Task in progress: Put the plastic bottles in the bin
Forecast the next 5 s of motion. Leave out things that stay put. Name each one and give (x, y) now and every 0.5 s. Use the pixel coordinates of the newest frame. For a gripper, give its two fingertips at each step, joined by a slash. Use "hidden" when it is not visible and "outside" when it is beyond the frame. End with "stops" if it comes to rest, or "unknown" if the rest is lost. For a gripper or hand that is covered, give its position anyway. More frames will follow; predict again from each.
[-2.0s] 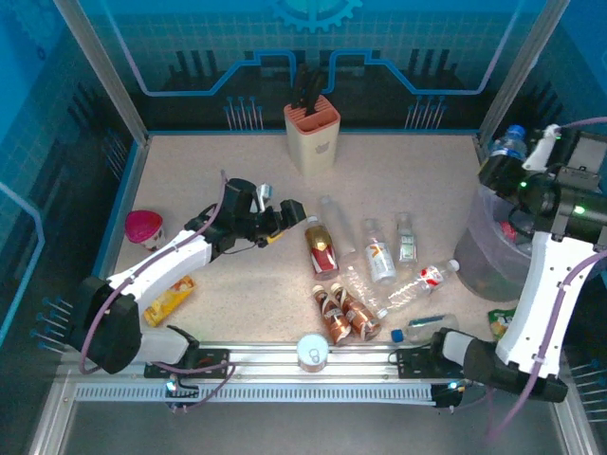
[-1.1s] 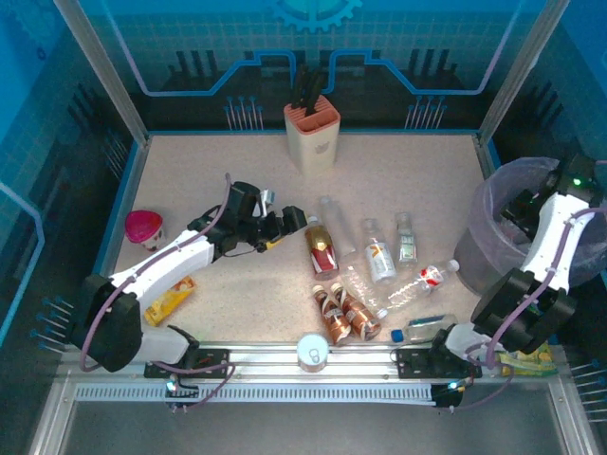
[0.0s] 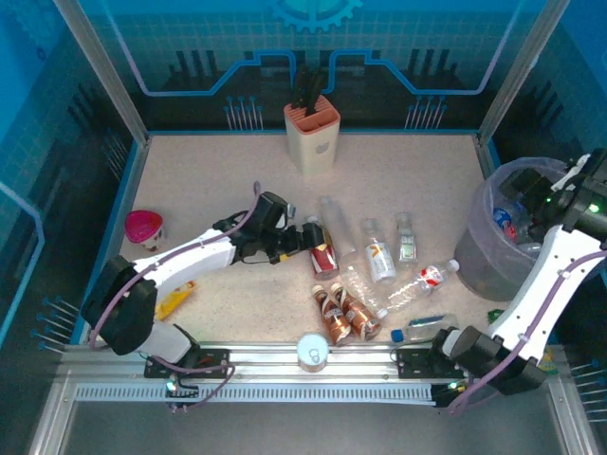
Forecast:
bottle with red and gold label: (321, 248) (320, 248) (318, 248) (320, 236) (325, 225) (337, 224) (350, 208) (450, 155) (497, 183) (533, 209) (526, 224)
robot's left gripper: (294, 253)/(321, 242) (305, 264)/(335, 257) (305, 271)/(331, 266) (306, 260)/(328, 257) (322, 255)/(337, 257) (329, 251)/(341, 253) (322, 249)/(340, 252) (312, 258)/(333, 258) (311, 263)/(332, 261) (310, 269)/(331, 266) (308, 272)/(331, 269)
robot's right gripper: (510, 187)/(543, 218) (436, 196)/(468, 216) (404, 212)/(435, 227) (381, 214)/(406, 227) (338, 208)/(358, 218) (329, 211)/(342, 216) (340, 193)/(354, 196) (462, 137)/(481, 143) (554, 163)/(571, 179) (532, 193)/(547, 209) (514, 203)/(537, 230)

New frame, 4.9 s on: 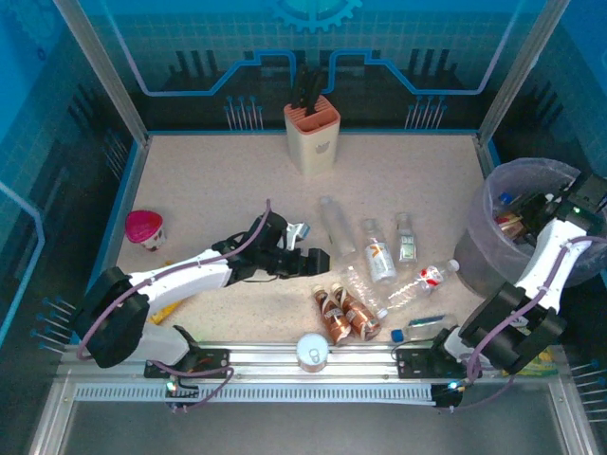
bottle with red and gold label: (526, 219) (524, 236) (525, 236) hidden hidden hidden (525, 236) stops
frosted square bottle: (337, 227) (337, 227) (337, 227) (337, 227) (337, 227) (339, 222) (341, 216) (347, 221) (353, 226) (418, 200) (525, 154)
robot's left gripper: (308, 270)/(331, 268) (308, 275)/(332, 273) (311, 269)/(337, 266) (314, 246)/(345, 240) (320, 245)/(351, 241) (324, 248)/(344, 246) (323, 240)/(340, 241) (339, 250)/(350, 252) (343, 251)/(354, 254) (337, 243)/(358, 250) (325, 247)/(347, 254)
robot's right gripper: (518, 208)/(533, 224) (520, 194)/(547, 223) (520, 182)/(552, 211) (449, 190)/(481, 206) (427, 209)/(458, 224) (416, 215)/(446, 229) (391, 214)/(416, 226) (361, 204)/(383, 216) (360, 207)/(371, 214) (375, 185)/(388, 190) (537, 129)/(560, 139)

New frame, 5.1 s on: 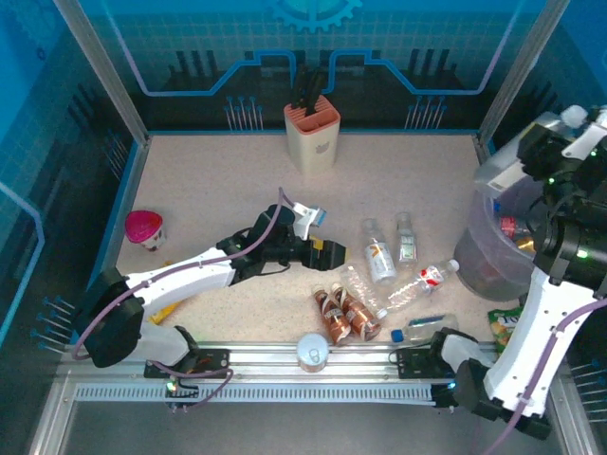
frosted square bottle: (525, 154) (527, 180) (530, 207) (530, 222) (527, 231) (526, 235) stops
small clear bottle with green-white label: (406, 240) (406, 240) (406, 240) (406, 240) (406, 240) (406, 240) (405, 240) (405, 240) (410, 230) (461, 168) (559, 175)
robot's left gripper: (325, 247)/(347, 254) (314, 257)/(339, 260) (309, 265)/(335, 265) (305, 269)/(333, 268) (307, 268)/(334, 268) (300, 261)/(328, 259) (287, 264)/(315, 261) (285, 264)/(312, 259) (286, 264)/(313, 259) (287, 264)/(314, 259) (291, 266)/(317, 260)
robot's right gripper: (539, 129)/(563, 140) (570, 178)/(588, 194) (536, 202)/(548, 218) (526, 203)/(544, 229) (537, 185)/(565, 217) (436, 166)/(475, 176) (393, 247)/(420, 249) (395, 244)/(419, 248) (396, 245)/(411, 248) (437, 179)/(454, 183) (544, 176)/(560, 190)

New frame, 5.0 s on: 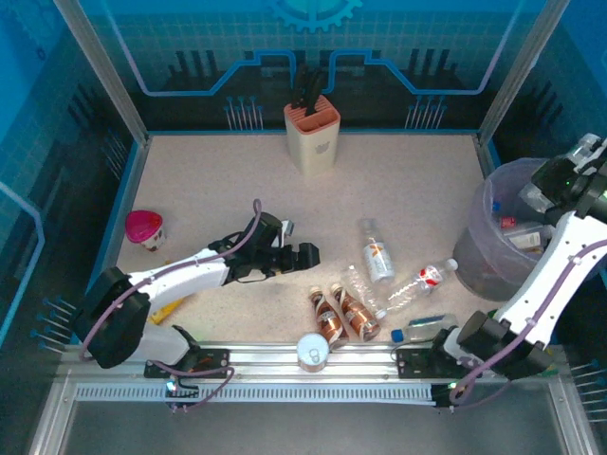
small clear bottle with green-white label: (559, 175) (541, 190) (524, 205) (511, 216) (511, 216) (511, 215) (511, 215) (511, 215) (511, 215) (511, 215) hidden
clear Diet Coke bottle: (420, 285) (420, 285) (420, 285) (420, 285) (420, 285) (420, 285) (419, 285) (418, 284) (414, 266) (414, 239) (450, 165)
robot's right gripper: (544, 176)/(560, 190) (519, 209)/(530, 224) (500, 206)/(519, 229) (507, 180)/(540, 208) (430, 194)/(472, 205) (411, 240)/(451, 253) (410, 272)/(439, 297) (411, 267)/(430, 290) (411, 268)/(425, 285) (401, 239)/(415, 254) (424, 166)/(443, 174)

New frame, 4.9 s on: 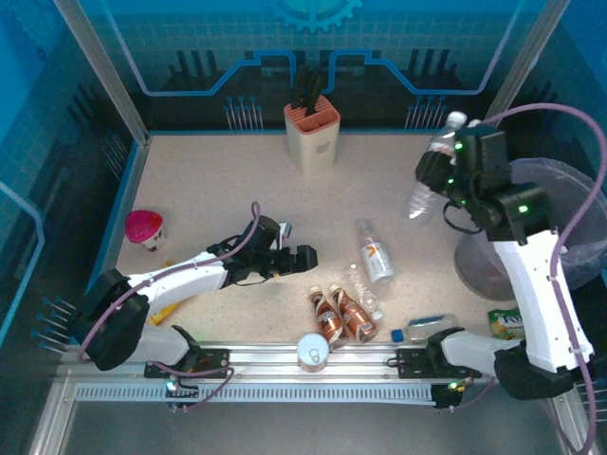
clear Diet Coke bottle: (435, 167) (547, 156) (540, 191) (530, 206) (528, 210) stops
clear bottle with white and orange label: (375, 253) (375, 253) (375, 253) (375, 253) (375, 253) (375, 253) (375, 253) (375, 255) (375, 257) (377, 256) (387, 240)
robot's right gripper: (426, 165)/(445, 173) (537, 150)/(557, 163) (544, 180)/(561, 193) (517, 205)/(531, 220) (515, 194)/(540, 224) (512, 183)/(546, 212) (434, 172)/(478, 181) (357, 218)/(392, 214) (350, 240)/(377, 235) (355, 242)/(374, 238) (367, 220)/(386, 217)

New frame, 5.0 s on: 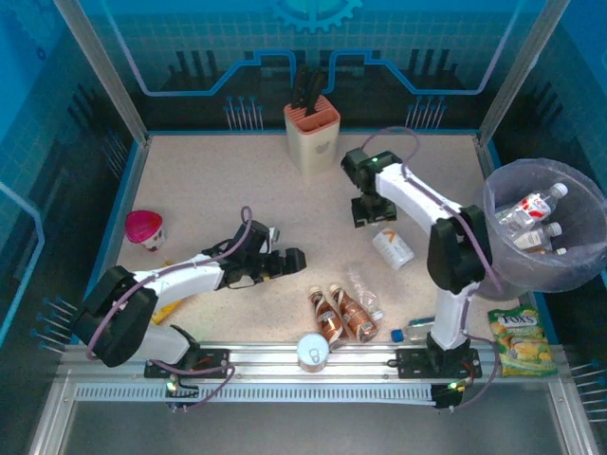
clear Diet Coke bottle: (529, 210) (529, 210) (529, 210) (529, 211) (534, 215) (546, 230) (552, 235) stops
clear bottle with white and orange label: (387, 240) (446, 180) (518, 166) (542, 188) (518, 188) (521, 208) (522, 214) stops
robot's left gripper: (278, 271)/(303, 264) (280, 269)/(306, 261) (281, 268)/(307, 260) (282, 262)/(308, 255) (281, 262)/(307, 255) (281, 262)/(307, 255) (281, 262)/(307, 255) (282, 260)/(308, 253) (272, 263)/(297, 251) (264, 266)/(288, 253) (263, 267)/(287, 253)
robot's right gripper: (365, 225)/(384, 222) (426, 154)/(449, 158) (536, 135)/(559, 150) (558, 156)/(569, 176) (532, 167)/(539, 186) (522, 164)/(538, 199) (507, 153)/(536, 183) (439, 172)/(480, 181) (384, 252)/(416, 246) (347, 282)/(374, 274) (347, 282)/(367, 276)

